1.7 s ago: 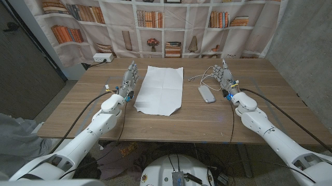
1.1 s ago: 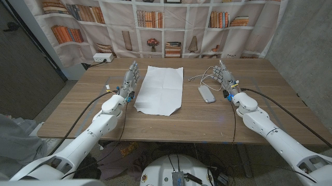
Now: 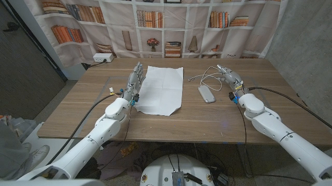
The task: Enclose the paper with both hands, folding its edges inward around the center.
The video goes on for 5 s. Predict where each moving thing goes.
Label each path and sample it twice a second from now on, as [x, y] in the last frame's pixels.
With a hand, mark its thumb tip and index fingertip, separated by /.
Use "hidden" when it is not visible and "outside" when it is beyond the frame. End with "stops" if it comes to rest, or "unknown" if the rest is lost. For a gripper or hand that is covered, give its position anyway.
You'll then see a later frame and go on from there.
left robot hand: [139, 62]/[142, 65] [140, 61]/[143, 65] [141, 60]/[143, 65] [143, 59]/[144, 65] [144, 60]/[145, 65] [145, 61]/[147, 66] [146, 62]/[148, 67] stops
right robot hand: [218, 65]/[217, 71] [215, 68]/[216, 72] [212, 70]/[216, 72] [209, 73]/[215, 72] [206, 77]/[215, 74] [203, 81]/[214, 75] [202, 84]/[214, 77] [201, 86]/[213, 79] [200, 88]/[213, 81] [199, 91]/[211, 83] [198, 92]/[210, 85]

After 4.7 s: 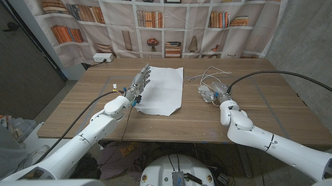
silver wired mouse: [206, 94] [206, 94] [206, 94] [206, 94] [206, 94] [206, 94] [205, 93] [204, 92] [205, 92] [207, 91] [207, 86]
right robot hand: [199, 92]/[211, 84] [198, 93]/[210, 85] [198, 94]/[210, 86] [197, 95]/[209, 87] [199, 96]/[209, 88] [201, 98]/[209, 88] [201, 98]/[208, 88] [201, 97]/[207, 87] [202, 97]/[208, 87] [204, 96]/[211, 86] [204, 91]/[212, 81]

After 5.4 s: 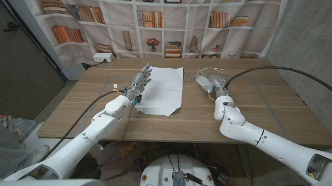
silver wired mouse: [205, 83] [200, 80] [196, 79] [190, 76] [188, 75] [186, 75] [184, 74] [181, 74] [178, 75] [176, 76] [175, 77]
left robot hand: [148, 64]/[150, 67] [147, 64]/[149, 67] [146, 65]/[148, 67] [145, 65]/[147, 68] [146, 66]/[148, 69] [146, 68]/[148, 70] [147, 69]/[149, 72] [145, 70]/[147, 72] [143, 70]/[145, 73] stops
right robot hand: [202, 86]/[210, 78] [197, 83]/[204, 74] [192, 82]/[200, 73] [186, 80]/[194, 71] [184, 79]/[192, 70] [183, 78]/[190, 69] [181, 78]/[187, 69] [178, 78]/[184, 69] [175, 79]/[181, 70] [173, 79]/[179, 71] [172, 80]/[178, 72]

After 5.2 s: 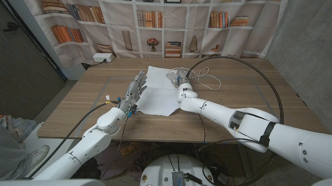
left robot hand: [142, 71]/[144, 73] [143, 71]/[145, 73] [144, 71]/[146, 73] [144, 71]/[147, 74] [144, 71]/[147, 74] [144, 72]/[147, 74] [141, 74]/[145, 77] [138, 77]/[143, 79] [139, 83]/[141, 80] [141, 90]/[139, 80] [141, 93]/[137, 81]
right robot hand: [172, 81]/[178, 72] [171, 82]/[178, 72] [172, 80]/[179, 72] [172, 78]/[181, 70] [174, 75]/[182, 69] [177, 72]/[185, 69] [180, 72]/[187, 69] [183, 72]/[189, 70] stops

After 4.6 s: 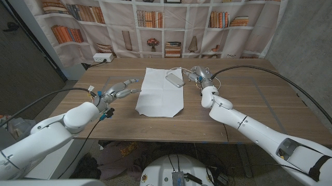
left robot hand: [141, 91]/[139, 80] [141, 94]/[137, 81] [140, 97]/[136, 81] [136, 99]/[134, 81] [131, 100]/[132, 83] [130, 101]/[133, 86] [131, 103]/[135, 91] [132, 106]/[136, 95] [133, 108]/[137, 100] [134, 110]/[137, 103] [134, 111]/[137, 104]
right robot hand: [184, 72]/[191, 70] [185, 71]/[192, 69] [186, 70]/[192, 67] [186, 68]/[193, 66] [187, 67]/[193, 65] [187, 67]/[194, 65] [188, 67]/[195, 65] stops

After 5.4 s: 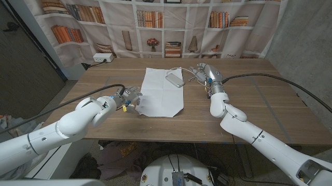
left robot hand: [136, 112]/[139, 105] [138, 113]/[140, 107] [139, 114]/[140, 108] [138, 114]/[139, 110] [138, 114]/[139, 112] [138, 114]/[139, 113] [140, 110]/[141, 110] [143, 107]/[145, 107] [143, 108]/[144, 106] [140, 114]/[142, 108] [139, 115]/[141, 110]
right robot hand: [190, 67]/[197, 65] [191, 67]/[198, 65] [192, 67]/[199, 65] [193, 67]/[200, 65] [194, 68]/[201, 66] [194, 67]/[201, 66] [195, 67]/[202, 66] stops

